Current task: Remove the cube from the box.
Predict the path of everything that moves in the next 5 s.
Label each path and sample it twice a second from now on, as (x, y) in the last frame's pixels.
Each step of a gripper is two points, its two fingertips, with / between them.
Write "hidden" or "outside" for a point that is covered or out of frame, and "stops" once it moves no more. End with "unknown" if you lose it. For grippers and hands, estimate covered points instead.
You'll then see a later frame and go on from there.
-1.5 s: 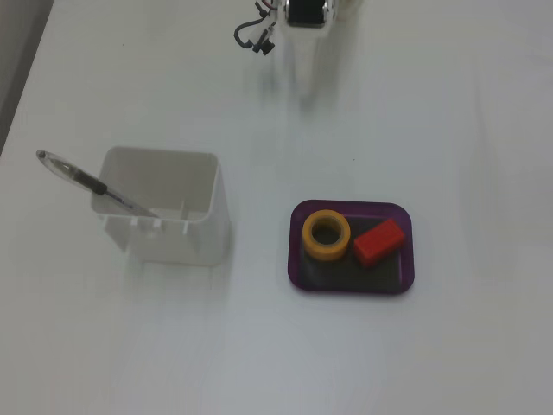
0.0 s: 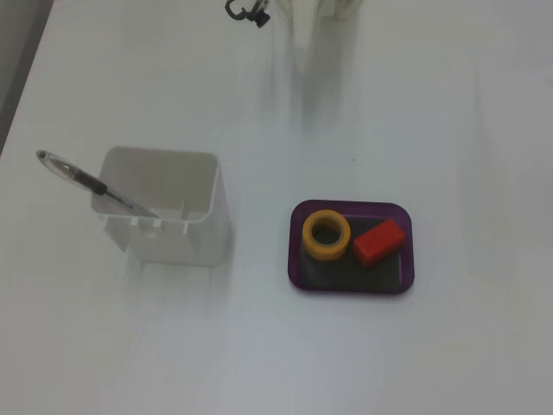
red block: (378, 242) (378, 242) (378, 242) (378, 242) (378, 240) (372, 237) (307, 169) (276, 124) (289, 121) (292, 129) (293, 132)
gripper: (300, 65)/(300, 65) (318, 96)/(323, 103) (355, 183)/(364, 198) (372, 230)/(381, 247) (367, 236)/(375, 253) (389, 233)/(393, 239) (369, 174)/(370, 179) (305, 121)/(304, 127) (306, 128)/(305, 133) (307, 134)/(306, 140) (307, 134)/(305, 145)

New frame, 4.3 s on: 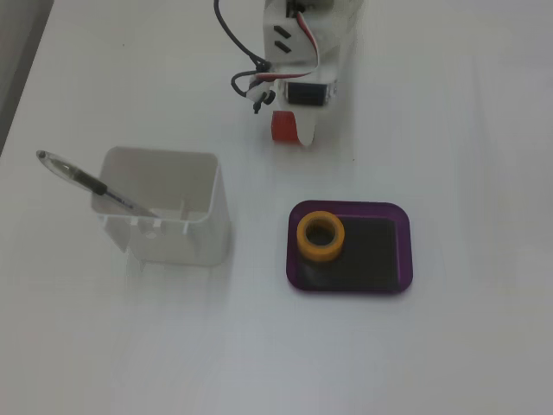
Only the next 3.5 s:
gripper: (308, 132)/(307, 137) (307, 135)/(306, 143) (304, 120)/(302, 130) (308, 43)/(306, 49) (308, 79)/(306, 81) (309, 92)/(308, 95) (310, 90)/(310, 90) (310, 90)/(310, 90)

